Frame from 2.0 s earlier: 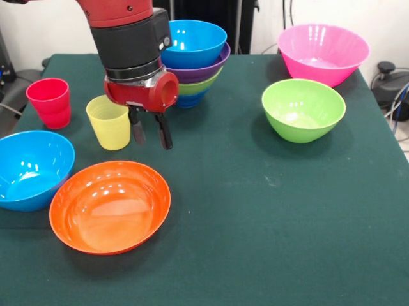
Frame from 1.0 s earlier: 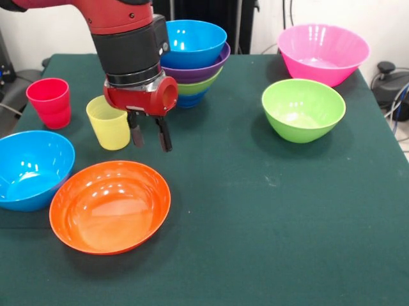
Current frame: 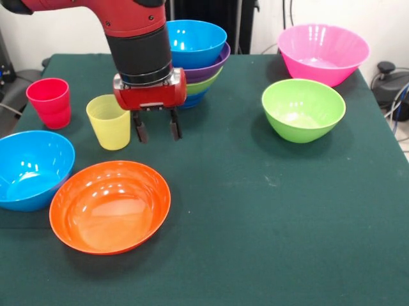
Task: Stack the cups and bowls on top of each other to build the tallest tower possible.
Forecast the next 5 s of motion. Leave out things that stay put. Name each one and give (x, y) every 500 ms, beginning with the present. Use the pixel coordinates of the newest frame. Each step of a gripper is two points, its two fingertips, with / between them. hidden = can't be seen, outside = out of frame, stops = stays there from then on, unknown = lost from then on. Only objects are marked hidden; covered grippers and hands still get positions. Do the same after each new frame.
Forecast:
gripper: (173, 139)/(149, 141) (167, 140)/(143, 142) (160, 142)/(135, 144) (158, 143)/(132, 145) (158, 142)/(133, 145) (161, 144)/(136, 147) (163, 148)/(141, 152) (171, 148)/(153, 152) (177, 141)/(161, 145) (151, 137)/(132, 139) (125, 139)/(102, 139)

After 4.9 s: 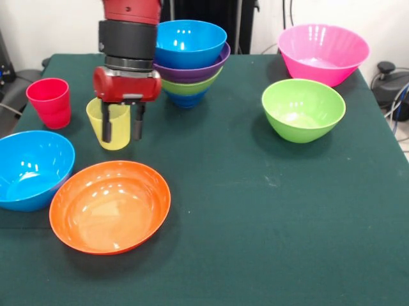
gripper: (135, 138)/(113, 139) (124, 138)/(100, 138) (121, 136)/(98, 136) (120, 134)/(96, 134) (119, 132)/(96, 132) (118, 131)/(94, 131) (118, 131)/(95, 131) (120, 132)/(97, 131) (117, 131)/(94, 130) (115, 128)/(92, 127) (120, 128)/(96, 127)

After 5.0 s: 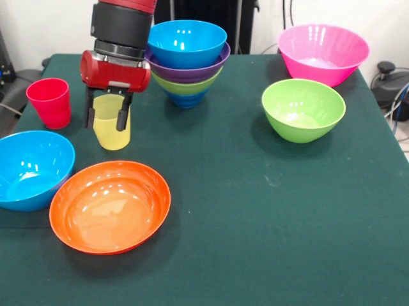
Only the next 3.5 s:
gripper: (120, 128)/(96, 127) (123, 130)/(100, 128) (130, 130)/(109, 129) (141, 128)/(121, 128) (149, 129)/(129, 128) (142, 129)/(121, 126) (134, 127)/(113, 125) (127, 129)/(106, 126)

